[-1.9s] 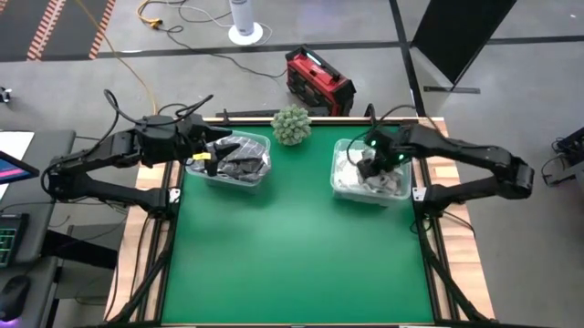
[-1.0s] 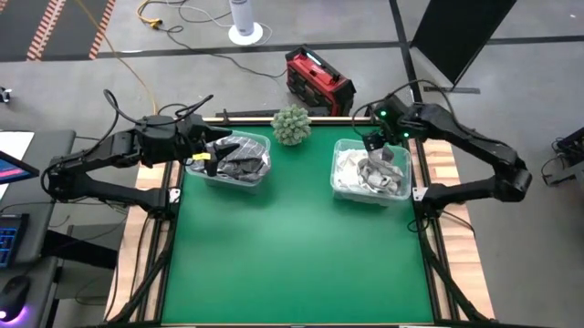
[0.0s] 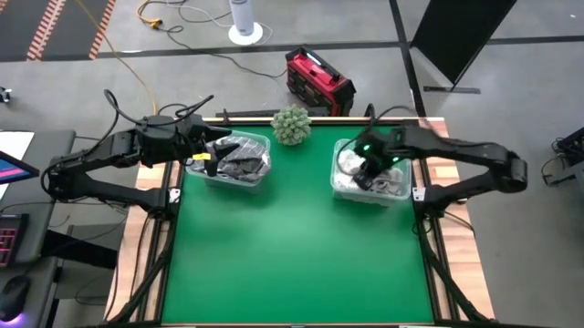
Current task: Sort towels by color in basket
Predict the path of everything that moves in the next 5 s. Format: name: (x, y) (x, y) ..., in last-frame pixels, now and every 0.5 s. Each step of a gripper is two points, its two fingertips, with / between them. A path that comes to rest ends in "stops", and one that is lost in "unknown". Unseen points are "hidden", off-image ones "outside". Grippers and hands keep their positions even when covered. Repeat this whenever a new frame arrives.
clear plastic basket: (370, 172) (370, 172) (370, 171) (370, 171) (370, 171) (369, 171) (368, 170) (368, 160) (368, 146) stops
light gray towel: (381, 176) (379, 176) (377, 176) (377, 176) (377, 176) (375, 175) (375, 173) (376, 161) (379, 144) (379, 138) (379, 137)
white towel: (358, 172) (357, 172) (357, 171) (357, 171) (356, 171) (355, 170) (355, 169) (354, 160) (356, 145) stops
robot's left gripper: (232, 133)/(238, 144) (231, 135)/(238, 146) (230, 137)/(237, 148) (230, 137)/(237, 148) (229, 136)/(236, 147) (229, 136)/(237, 147) (229, 136)/(237, 147) (229, 136)/(237, 147) (227, 131)/(235, 142) (228, 144)/(236, 154) (239, 158)/(245, 167)
robot's right gripper: (360, 173)/(360, 173) (352, 180)/(353, 179) (352, 171)/(363, 165) (356, 165)/(365, 166) (347, 179)/(356, 182) (365, 171)/(375, 170) (373, 186)/(384, 178) (368, 167)/(381, 159) (375, 146)/(385, 135) (384, 140)/(396, 130) (377, 157)/(390, 149)

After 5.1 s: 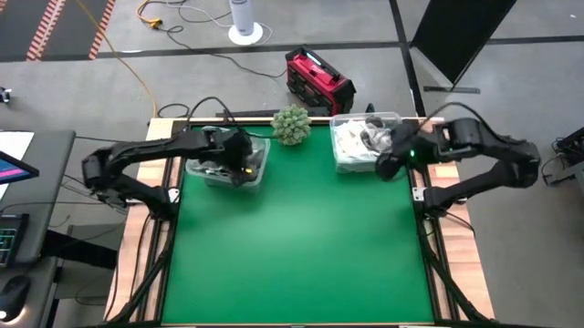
bluish plastic basket: (228, 159) (225, 155) (220, 153) stops
dark gray checked towel: (230, 159) (226, 154) (221, 152) stops
robot's left gripper: (240, 158)/(244, 166) (239, 154)/(243, 160) (232, 144)/(237, 148) (223, 138)/(228, 144) (244, 132)/(248, 138) (251, 143)/(252, 145) (237, 149)/(237, 149) (242, 159)/(243, 160) (239, 154)/(249, 163) (235, 133)/(244, 147) (246, 148)/(255, 150)
robot's right gripper: (375, 163)/(389, 155) (367, 176)/(381, 166) (369, 165)/(382, 155) (364, 162)/(378, 153) (364, 162)/(378, 152) (362, 162)/(376, 153) (362, 162)/(376, 153) (362, 162)/(376, 153) (362, 162)/(376, 152) (362, 160)/(376, 151) (358, 161)/(372, 152)

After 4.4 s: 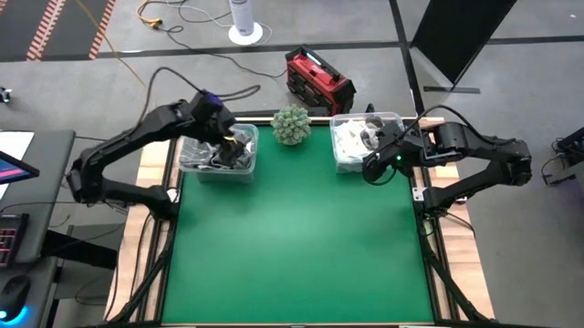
robot's left gripper: (234, 137)/(243, 150) (247, 145)/(255, 149) (247, 140)/(255, 140) (235, 140)/(241, 145) (230, 177)/(229, 189) (233, 184)/(232, 192) (233, 190)/(232, 194) (232, 192)/(232, 192) (234, 201)/(234, 201) stops
robot's right gripper: (363, 160)/(376, 151) (359, 160)/(372, 151) (358, 161)/(371, 152) (354, 168)/(367, 159) (352, 175)/(358, 171) (371, 160)/(373, 159) (381, 160)/(379, 160) (373, 174)/(372, 172) (368, 188)/(371, 177) stops

